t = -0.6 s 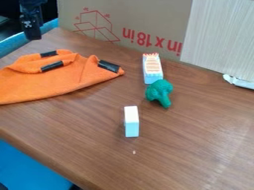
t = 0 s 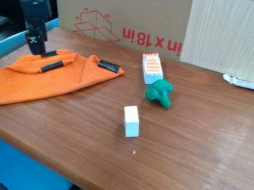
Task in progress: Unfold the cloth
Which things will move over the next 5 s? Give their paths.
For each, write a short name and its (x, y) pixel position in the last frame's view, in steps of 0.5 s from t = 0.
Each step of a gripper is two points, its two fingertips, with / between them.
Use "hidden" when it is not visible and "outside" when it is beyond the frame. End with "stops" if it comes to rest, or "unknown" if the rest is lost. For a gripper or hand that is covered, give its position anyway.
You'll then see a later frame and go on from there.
black robot gripper: (38, 54)/(43, 54) (42, 62)/(47, 57) (46, 69)/(51, 59) (49, 72)/(53, 62) (51, 73)/(54, 64) (51, 73)/(54, 66) (49, 73)/(52, 69) (46, 69)/(49, 66) (40, 64)/(45, 62) (34, 61)/(40, 60) (26, 68)/(33, 67)

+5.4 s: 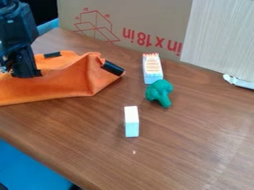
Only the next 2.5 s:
orange cloth with black tape: (52, 78) (55, 82) (59, 87) (59, 91) (56, 100) (54, 108)
black robot gripper: (21, 77)/(29, 77) (16, 94)/(25, 93) (13, 112)/(24, 111) (12, 128)/(23, 127) (11, 149)/(24, 142) (10, 163)/(28, 142)

